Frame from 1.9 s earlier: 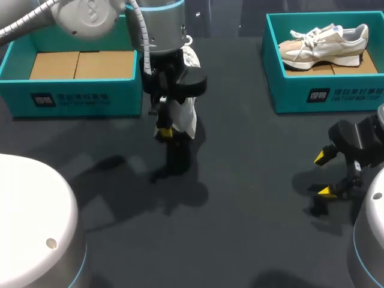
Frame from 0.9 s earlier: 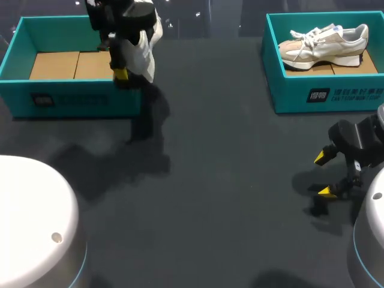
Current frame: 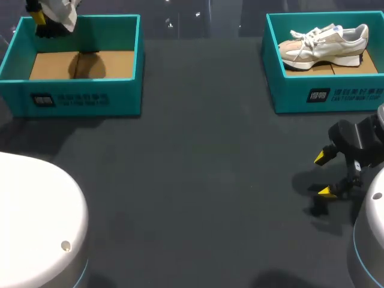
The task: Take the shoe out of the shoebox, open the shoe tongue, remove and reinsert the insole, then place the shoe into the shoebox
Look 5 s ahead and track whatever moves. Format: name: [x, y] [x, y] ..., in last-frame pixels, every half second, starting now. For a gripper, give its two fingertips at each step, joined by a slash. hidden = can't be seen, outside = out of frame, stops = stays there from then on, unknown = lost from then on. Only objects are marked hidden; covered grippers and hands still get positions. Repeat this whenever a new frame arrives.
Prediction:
white and black sneaker: [58, 5] [42, 4] [41, 4] [51, 8] [59, 20] [59, 29] [60, 35] [65, 46] [72, 60] [76, 68] [77, 74]
robot's left gripper: [44, 22]/[42, 24] [20, 15]/[16, 17] [7, 11]/[1, 12] [3, 17]/outside outside [4, 34]/outside [4, 33]/outside [14, 42]/[9, 41] [25, 59]/[21, 57] [29, 65]/[25, 63] [32, 72]/[27, 71]

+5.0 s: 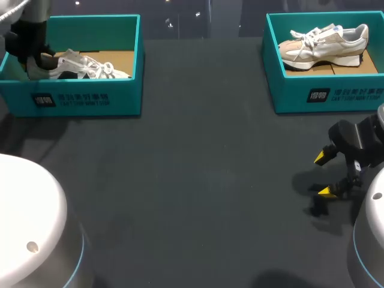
robot's left gripper: [32, 72]/[27, 71] [34, 78]/[30, 76] [34, 82]/[30, 81] [36, 86]/[29, 83] [42, 82]/[28, 78] [45, 70]/[17, 63] [35, 59]/[4, 52] [21, 43]/outside [17, 37]/outside stops
robot's right gripper: [321, 195]/[317, 167] [321, 195]/[317, 167] [321, 195]/[317, 167] [321, 195]/[317, 167] [321, 195]/[317, 167] [321, 195]/[317, 167] [321, 195]/[317, 167] [321, 195]/[317, 167] [321, 195]/[317, 167] [321, 194]/[318, 166] [332, 144]/[340, 125]

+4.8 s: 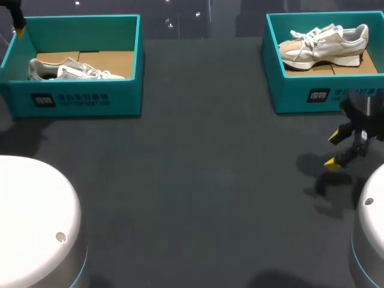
robot's right gripper: [328, 167]/[331, 144] [337, 107]/[352, 92] [350, 64]/[373, 53] [361, 41]/outside [364, 35]/outside [364, 34]/outside [363, 29]/outside [358, 25]/outside [353, 25]/[379, 21] [354, 32]/[376, 29] [353, 37]/[375, 35]

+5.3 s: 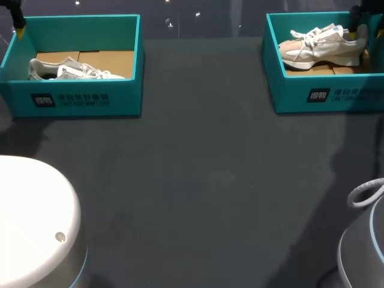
white and beige sneaker: [325, 48] [325, 48] [325, 48] [324, 48] [324, 45] [326, 38] [328, 32] [331, 26] [334, 21] [337, 15] [337, 6]
robot's right gripper: [353, 39]/[374, 36] [351, 43]/[369, 42] [351, 47]/[366, 46] [350, 48]/[366, 47] [356, 48]/[361, 48] [360, 43]/[365, 42] [369, 32]/[374, 32] [375, 24]/[380, 23] [379, 17]/outside outside outside

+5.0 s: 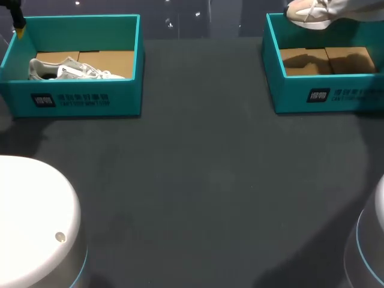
white and beige sneaker: [337, 6] [330, 2] [313, 3] [288, 18] [267, 45] [249, 86] [235, 120] [222, 146] [217, 165] [212, 179] [210, 184]
robot's right gripper: outside outside outside [346, 7]/[353, 5] [327, 36]/[334, 34] [312, 78]/[320, 76] [297, 112]/[305, 110] [282, 135]/[289, 134] [276, 156]/[283, 155] [269, 171]/[275, 170] [265, 179]/[271, 178]

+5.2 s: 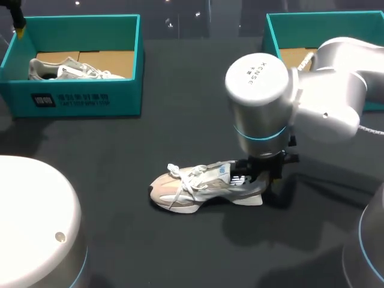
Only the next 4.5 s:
robot's right gripper: [265, 181]/[271, 181] [265, 183]/[271, 183] [251, 180]/[278, 177] [250, 162]/[284, 154] [265, 145]/[294, 129] [287, 156]/[303, 129] [314, 178]/[323, 145] [324, 180]/[326, 147] [329, 186]/[330, 154] [328, 193]/[328, 163]

